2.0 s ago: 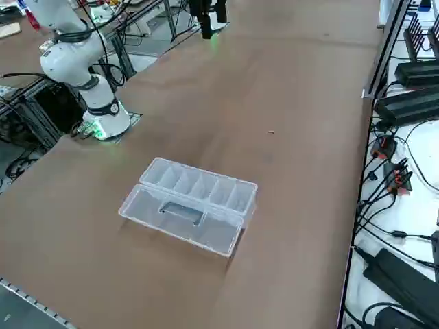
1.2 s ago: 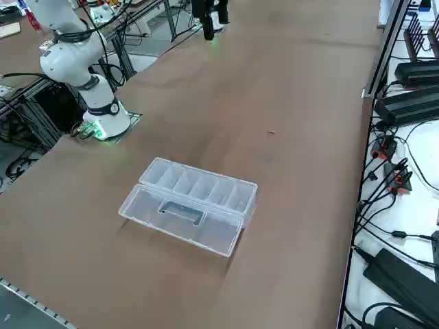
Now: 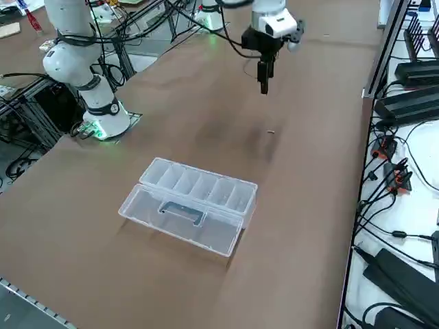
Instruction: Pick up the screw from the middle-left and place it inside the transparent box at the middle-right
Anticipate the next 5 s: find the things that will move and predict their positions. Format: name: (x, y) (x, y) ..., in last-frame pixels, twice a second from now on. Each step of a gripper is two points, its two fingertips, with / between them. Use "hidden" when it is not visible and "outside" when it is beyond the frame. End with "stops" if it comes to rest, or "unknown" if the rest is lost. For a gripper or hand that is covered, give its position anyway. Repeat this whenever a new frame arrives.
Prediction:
gripper: (264, 93)/(270, 77) (270, 108)/(274, 94) (270, 122)/(274, 108) (274, 129)/(280, 115) (273, 132)/(280, 120) (272, 134)/(279, 123) (273, 139)/(280, 128) (273, 140)/(279, 129) (271, 139)/(277, 129) stops

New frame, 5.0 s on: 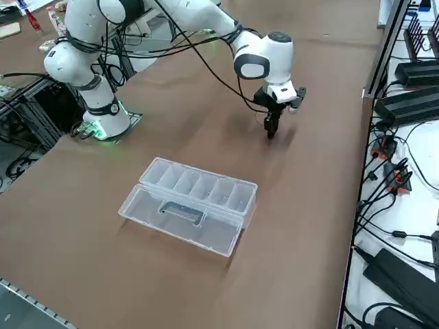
gripper: (271, 137)/(275, 130) (271, 136)/(274, 131) (271, 136)/(274, 131) (272, 134)/(273, 132) (273, 133)/(273, 132) (273, 125)/(274, 124) (262, 123)/(263, 122) (241, 142)/(242, 141) (215, 170)/(216, 168) (206, 184)/(207, 182) (207, 189)/(209, 185)

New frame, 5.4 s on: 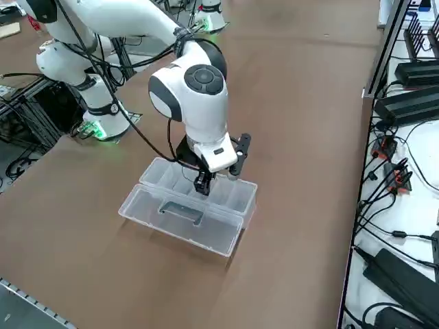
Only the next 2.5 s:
gripper: (206, 193)/(212, 178) (208, 186)/(218, 161) (222, 126)/(231, 102) (226, 71)/(234, 51) (225, 49)/(235, 33) (207, 35)/(218, 21)

